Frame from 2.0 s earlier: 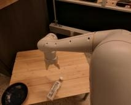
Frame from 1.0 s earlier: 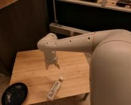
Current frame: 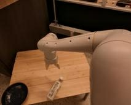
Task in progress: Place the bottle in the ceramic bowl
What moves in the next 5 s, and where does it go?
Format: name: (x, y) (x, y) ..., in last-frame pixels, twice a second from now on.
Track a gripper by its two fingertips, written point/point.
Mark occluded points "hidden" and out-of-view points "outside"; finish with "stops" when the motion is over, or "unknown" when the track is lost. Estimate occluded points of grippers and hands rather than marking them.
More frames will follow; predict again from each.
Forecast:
clear plastic bottle with white label: (55, 89) (55, 89) (55, 89) (55, 89) (55, 89) (54, 89) (54, 89) (53, 89) (52, 90) (50, 88) (41, 80)
robot's right gripper: (46, 68)/(59, 67) (52, 69)/(65, 71) (58, 75)/(70, 79) (57, 77)/(68, 83) (52, 77)/(63, 83) (50, 80)/(61, 85) (51, 83)/(62, 88) (48, 83)/(59, 88) (49, 85)/(55, 87) (50, 84)/(51, 84) (44, 77)/(45, 77)

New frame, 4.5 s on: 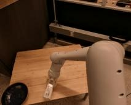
clear plastic bottle with white label: (50, 88) (41, 80) (38, 75) (43, 76) (45, 77) (45, 77) (45, 77) (45, 77) (45, 77) (42, 75) (32, 74)
robot's right gripper: (50, 84)/(51, 84) (44, 77)/(45, 77) (38, 71)/(39, 71) (46, 73)/(47, 73) (46, 73)/(47, 73) (46, 73)/(47, 73) (46, 73)/(47, 73) (46, 73)/(47, 73) (46, 73)/(47, 73) (44, 72)/(45, 72) (31, 68)/(32, 68)

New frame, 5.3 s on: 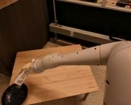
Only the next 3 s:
clear plastic bottle with white label: (25, 74) (22, 77) (21, 79) (19, 82) (20, 83) (21, 85) (23, 85)
robot's right gripper: (27, 70)/(28, 71) (24, 74)/(25, 75) (23, 77)/(23, 77) (20, 79)/(21, 79) (18, 81)/(23, 81) (16, 81)/(28, 82) (15, 81)/(30, 82)

